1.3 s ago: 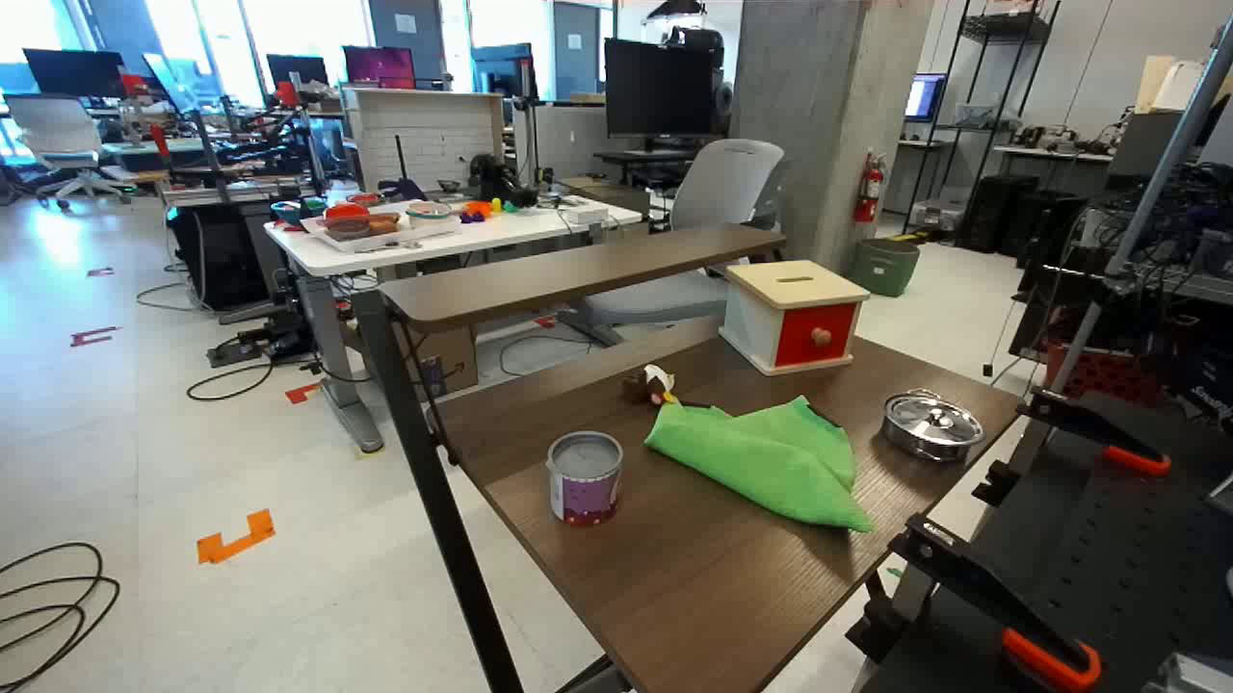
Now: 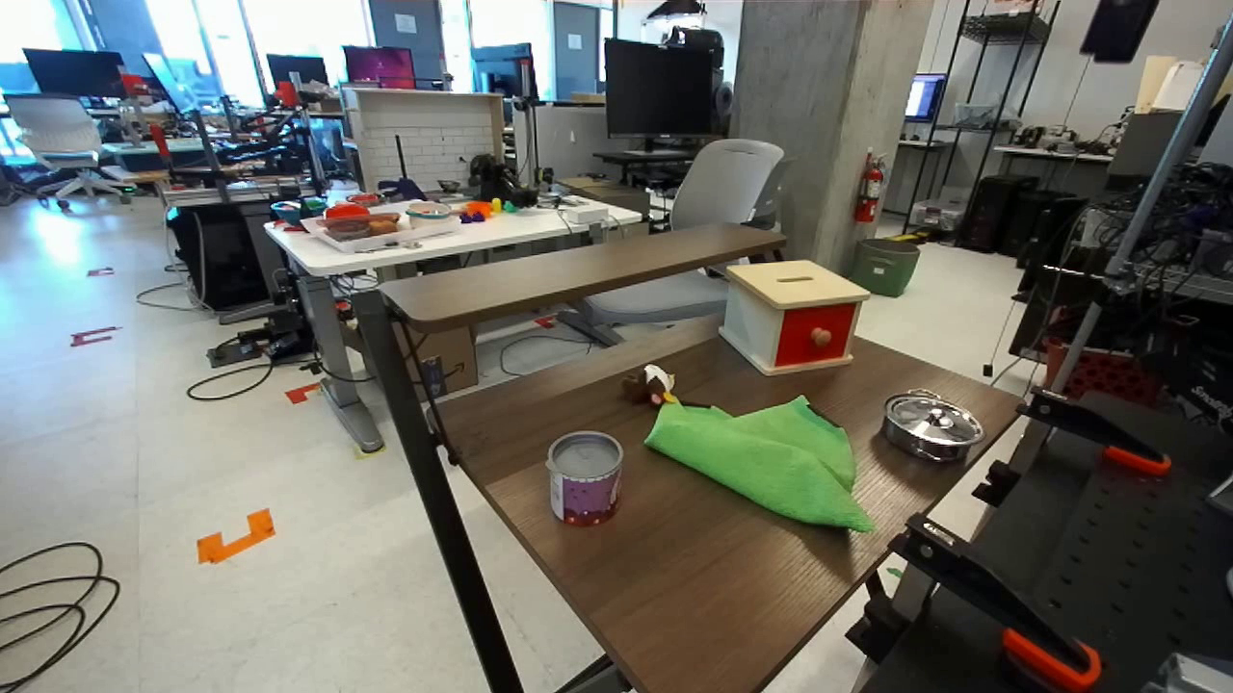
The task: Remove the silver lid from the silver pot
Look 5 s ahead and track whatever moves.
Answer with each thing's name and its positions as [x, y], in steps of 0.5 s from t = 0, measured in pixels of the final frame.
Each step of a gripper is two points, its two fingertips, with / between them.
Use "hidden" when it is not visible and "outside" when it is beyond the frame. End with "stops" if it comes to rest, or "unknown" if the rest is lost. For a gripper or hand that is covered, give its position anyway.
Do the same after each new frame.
silver pot lid: [932, 418] [932, 418] [932, 418] [932, 418] [932, 418] [931, 416] [929, 414] [926, 407] [923, 398] [943, 351] [965, 316]
gripper: [1113, 61]/[1103, 55] [1049, 222]/[1005, 239] [1037, 251]/[992, 270] [1036, 297]/[993, 320] [1009, 348]/[963, 373] [976, 386]/[929, 414] [952, 409]/[922, 430] [938, 411]/[928, 418] [938, 394]/[927, 401] [945, 308]/[933, 313] [980, 317]/[967, 321]

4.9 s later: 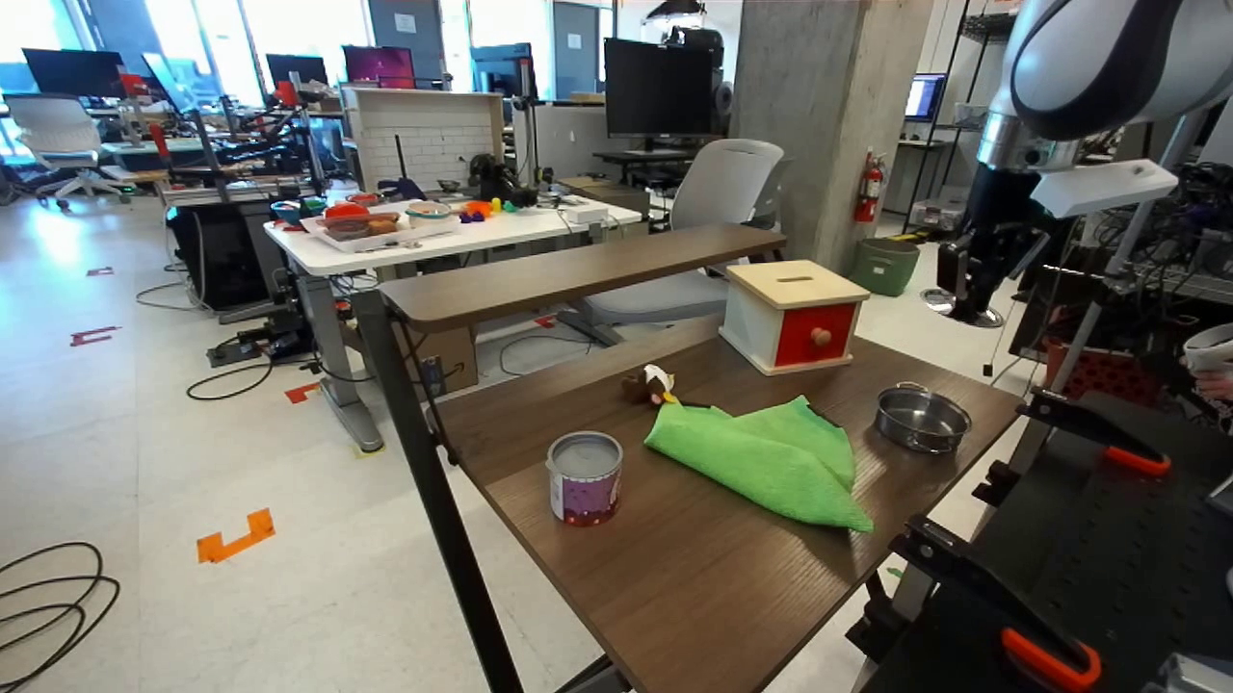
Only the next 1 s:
silver pot lid: [961, 310] [968, 365] [952, 383]
gripper: [976, 310]/[964, 313] [983, 366]/[970, 371] [970, 382]/[954, 387]

